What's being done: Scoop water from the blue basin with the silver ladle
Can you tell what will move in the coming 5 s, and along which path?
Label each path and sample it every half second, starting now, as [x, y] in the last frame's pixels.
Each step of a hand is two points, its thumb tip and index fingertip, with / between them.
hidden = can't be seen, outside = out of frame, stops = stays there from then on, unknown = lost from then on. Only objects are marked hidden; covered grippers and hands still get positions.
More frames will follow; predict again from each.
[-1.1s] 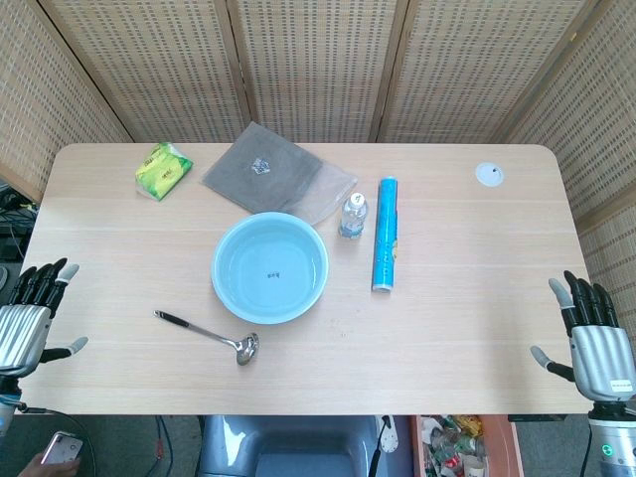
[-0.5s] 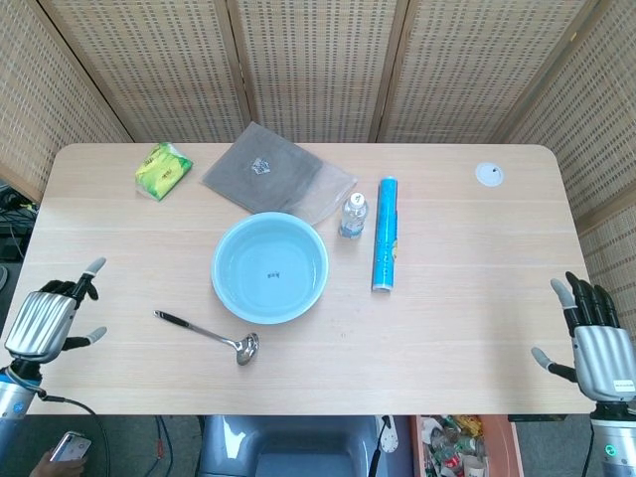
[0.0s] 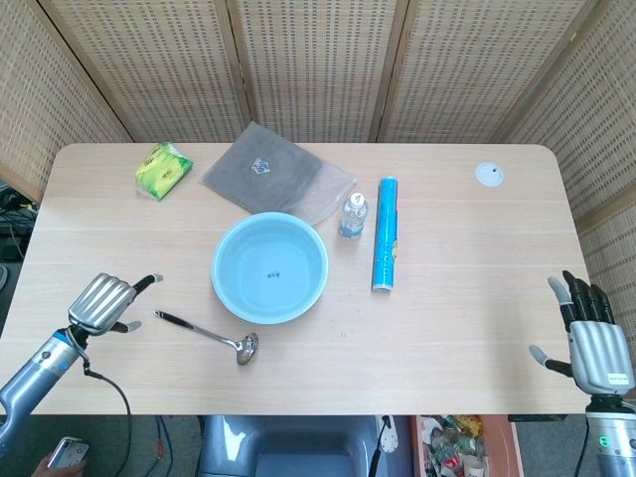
silver ladle with black handle: [210, 335] [210, 335] [210, 335] [210, 335] [210, 335] [209, 334] [209, 331] [208, 326] [229, 287] [254, 257] [263, 258]
left robot hand: [140, 323]/[161, 277] [155, 326]/[168, 300] [165, 326]/[176, 307] [176, 329]/[186, 313] [183, 330]/[192, 315] [184, 326]/[191, 313] [181, 320]/[187, 309] [178, 316]/[183, 303] [197, 276]/[204, 262] [223, 245]/[230, 233] [234, 249]/[242, 238]
right robot hand: [530, 346]/[550, 278] [531, 345]/[550, 277] [531, 346]/[551, 277] [533, 346]/[553, 277] [534, 346]/[554, 278] [534, 347]/[554, 279] [532, 349]/[552, 280] [531, 350]/[550, 281] [532, 350]/[552, 280] [538, 347]/[559, 278] [541, 345]/[564, 277]
human hand: [53, 453]/[85, 462] [59, 452]/[93, 460] [65, 451]/[98, 459] [63, 449]/[97, 456] [60, 448]/[96, 453] [57, 448]/[94, 450] [59, 447]/[95, 452] [51, 449]/[88, 452] [19, 461]/[5, 437] outside outside

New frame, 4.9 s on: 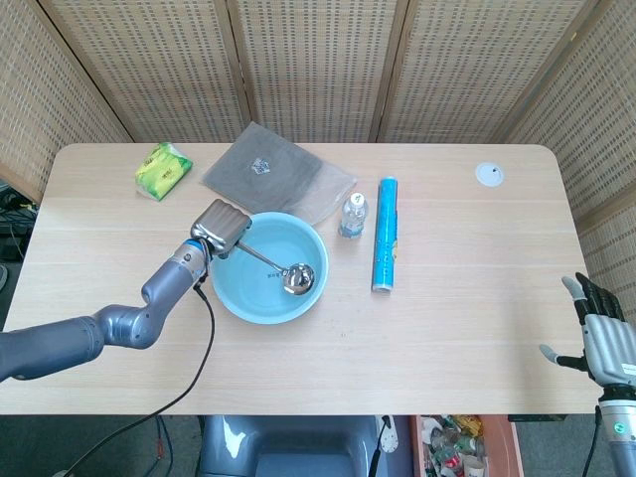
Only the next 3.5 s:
silver ladle with black handle: [261, 257] [267, 261] [257, 260] [252, 256] [260, 256] [255, 246] [245, 243] [239, 245]
left robot hand: [233, 247]/[240, 236] [240, 253]/[247, 243] [235, 252]/[244, 242] [230, 250]/[239, 239] [236, 249]/[243, 238] [226, 239]/[234, 228] [215, 236]/[223, 224] [207, 237]/[215, 224]

